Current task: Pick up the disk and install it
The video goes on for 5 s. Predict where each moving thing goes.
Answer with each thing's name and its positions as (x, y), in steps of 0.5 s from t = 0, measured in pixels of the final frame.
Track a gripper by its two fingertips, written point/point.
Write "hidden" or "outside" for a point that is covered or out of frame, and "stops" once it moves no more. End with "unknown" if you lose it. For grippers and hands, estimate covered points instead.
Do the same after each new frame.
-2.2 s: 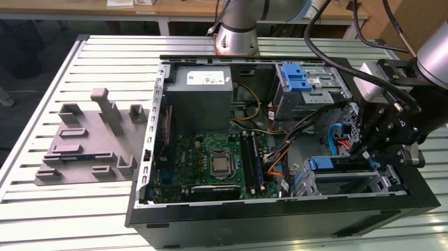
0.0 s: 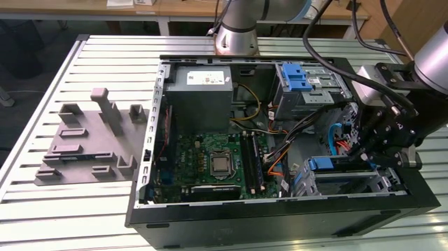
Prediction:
gripper: (354, 156)/(355, 160) (354, 155)/(356, 160) (355, 152)/(359, 159) (358, 149)/(361, 156) (360, 152)/(360, 153) (360, 152)/(360, 153) (360, 152)/(360, 153) (359, 152)/(359, 153) (360, 150)/(360, 150) (359, 146)/(360, 147) (354, 145)/(354, 145)

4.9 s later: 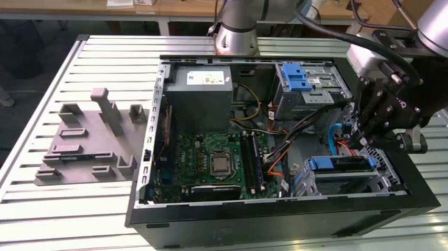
gripper: (355, 145)/(355, 146) (354, 139)/(354, 139) (354, 131)/(354, 131) (355, 124)/(355, 124) (353, 122)/(353, 122) (350, 122)/(351, 126) (347, 125)/(349, 129) (346, 126)/(348, 129) (346, 125)/(348, 128) stops

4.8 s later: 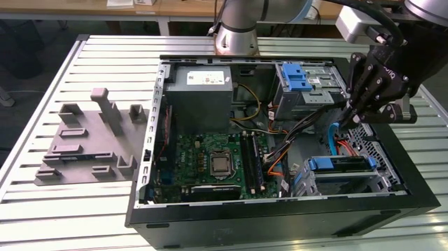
gripper: (346, 122)/(348, 126) (346, 121)/(348, 124) (344, 121)/(346, 125) (342, 124)/(344, 127) (342, 126)/(343, 129) (342, 129)/(344, 132) (343, 132)/(344, 135) (343, 136)/(345, 139) (344, 140)/(346, 143) (345, 142)/(347, 146) (344, 142)/(348, 149)

